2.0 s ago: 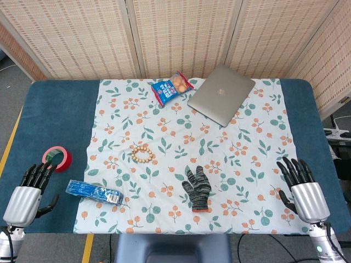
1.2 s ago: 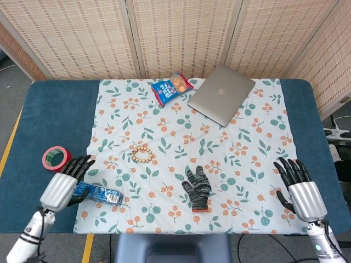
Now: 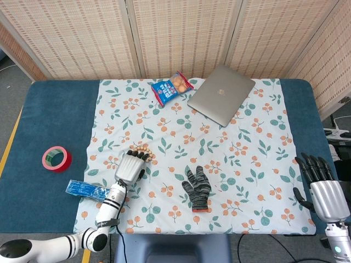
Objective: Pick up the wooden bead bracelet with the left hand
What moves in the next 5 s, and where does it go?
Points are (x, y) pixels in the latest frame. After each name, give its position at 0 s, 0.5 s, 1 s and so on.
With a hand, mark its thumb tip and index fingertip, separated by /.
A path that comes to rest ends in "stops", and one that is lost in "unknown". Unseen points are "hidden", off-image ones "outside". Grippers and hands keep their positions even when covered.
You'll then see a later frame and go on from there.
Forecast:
wooden bead bracelet: (142, 155) (142, 155) (141, 155) (138, 155) (136, 153) (140, 150) (149, 148) (150, 151) (151, 157) (151, 159) (151, 161)
left hand: (144, 170)/(149, 155) (144, 168)/(148, 155) (142, 167)/(145, 153) (141, 164)/(143, 154) (140, 159)/(141, 151) (143, 151)/(143, 145) (148, 150)/(150, 148) (151, 152)/(153, 157) (153, 156)/(156, 163) (152, 156)/(156, 165) (153, 156)/(156, 166)
right hand: (295, 188)/(295, 158) (295, 189)/(295, 158) (294, 190)/(295, 159) (294, 190)/(294, 159) (293, 191)/(293, 160) (292, 192)/(291, 161) stops

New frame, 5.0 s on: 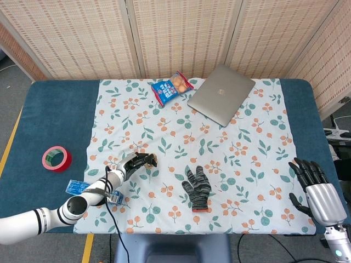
wooden bead bracelet: (151, 161) (148, 159) (151, 161) (156, 165) (154, 163) (153, 164) (152, 166) (152, 167) (144, 159) (144, 164) (148, 164)
left hand: (153, 156)/(156, 166) (149, 157)/(156, 167) (151, 160)/(160, 168) (154, 171)/(168, 169) (156, 168)/(167, 168) (157, 166)/(166, 170) (156, 166)/(166, 173) (156, 168)/(165, 174) (149, 164)/(155, 166) (150, 173)/(149, 166) (157, 178)/(152, 166)

